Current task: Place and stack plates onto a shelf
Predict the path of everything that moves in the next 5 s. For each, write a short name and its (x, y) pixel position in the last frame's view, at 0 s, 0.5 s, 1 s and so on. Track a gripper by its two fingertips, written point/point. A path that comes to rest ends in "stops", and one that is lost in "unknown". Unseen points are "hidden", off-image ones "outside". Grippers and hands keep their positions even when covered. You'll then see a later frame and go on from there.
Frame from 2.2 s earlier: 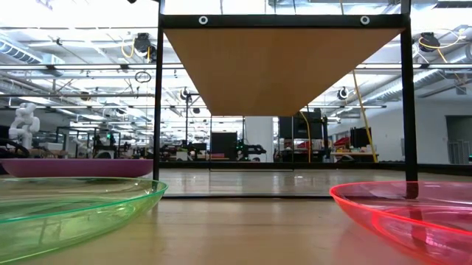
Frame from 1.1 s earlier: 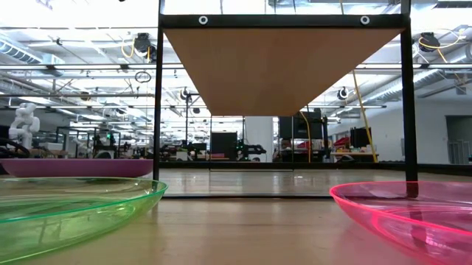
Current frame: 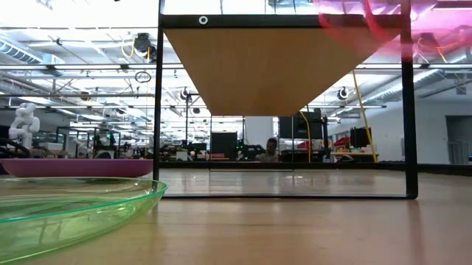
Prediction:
translucent pink plate: (400, 19) hidden (260, 3) (270, 7) hidden hidden hidden hidden hidden hidden hidden
robot's left gripper: outside outside outside outside outside outside outside (97, 53)/(90, 51) (94, 126)/(88, 129) (91, 163)/(86, 167) (97, 161)/(89, 170)
robot's right gripper: outside outside outside outside (292, 30)/(292, 30) (290, 28)/(288, 28) (293, 11)/(285, 11) outside outside outside outside

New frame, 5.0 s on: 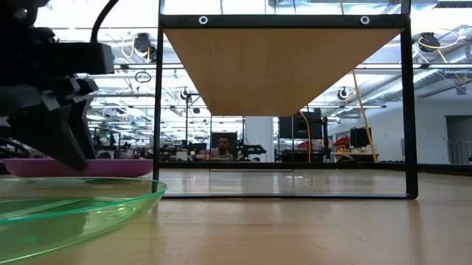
opaque purple plate: (80, 168) (87, 161) (94, 155) (100, 92) (146, 36) hidden hidden hidden hidden hidden hidden
robot's left gripper: (97, 161)/(89, 170) (92, 176)/(85, 183) (91, 160)/(90, 160) (95, 94)/(94, 95) (136, 33)/(135, 34) (204, 33)/(203, 34) (238, 37)/(237, 37) (246, 53)/(245, 54) (250, 51)/(249, 51) (252, 45)/(249, 46) outside

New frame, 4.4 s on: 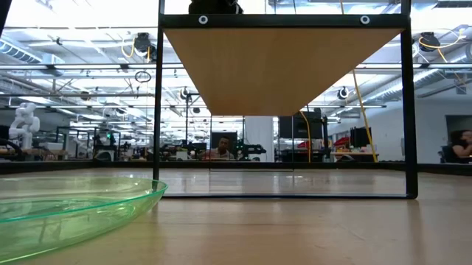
robot's left gripper: (251, 51)/(249, 52) outside outside outside outside (82, 101)/(38, 96) (56, 161)/(33, 166) (51, 183)/(33, 187) (46, 203)/(30, 207) (44, 204)/(35, 207) (54, 184)/(46, 184)

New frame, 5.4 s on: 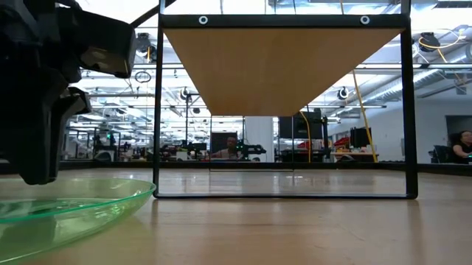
translucent green plate: (57, 211) (58, 216) (60, 187) (61, 170) (58, 189) (58, 150) (60, 12) hidden hidden hidden (282, 9)
robot's left gripper: (55, 184)/(48, 185) (49, 186)/(39, 186) (39, 213)/(30, 215) (38, 215)/(29, 216) (31, 216)/(30, 216) (48, 137)/(48, 137) (67, 18)/(67, 17) outside outside (217, 3)/(217, 2) (223, 23)/(223, 23)

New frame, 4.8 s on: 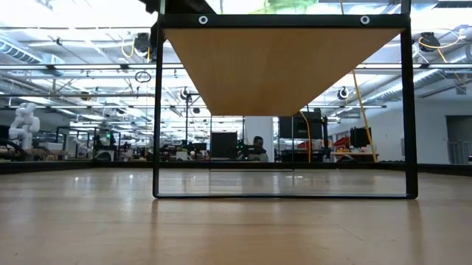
robot's left gripper: (222, 21)/(222, 21) (221, 30)/(223, 26) (220, 31)/(222, 26) outside outside outside (180, 15)/(180, 14) (168, 31)/(168, 31) (152, 55)/(152, 55) (137, 53)/(137, 53) (134, 52)/(134, 52)
robot's right gripper: outside outside outside outside outside outside outside (398, 25)/(398, 25) (393, 49)/(393, 49) (380, 77)/(380, 77) (374, 85)/(374, 85)

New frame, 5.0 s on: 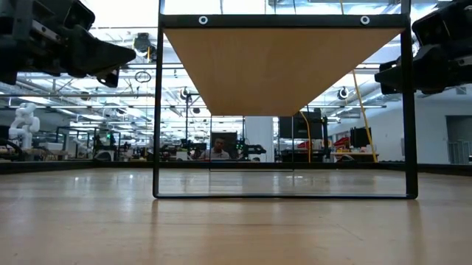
robot's left gripper: (134, 52)/(134, 52) (125, 51)/(125, 51) (117, 46)/(117, 46) (113, 41)/(113, 41) (113, 41)/(113, 41) (113, 41)/(113, 41) (115, 42)/(115, 42) (113, 41)/(113, 41) (102, 45)/(102, 45) (98, 52)/(98, 52) (98, 52)/(97, 52)
robot's right gripper: (374, 85)/(374, 85) (374, 87)/(374, 87) (375, 83)/(375, 83) (386, 66)/(386, 66) (372, 69)/(372, 69) (369, 69)/(369, 69) (371, 77)/(371, 77) stops

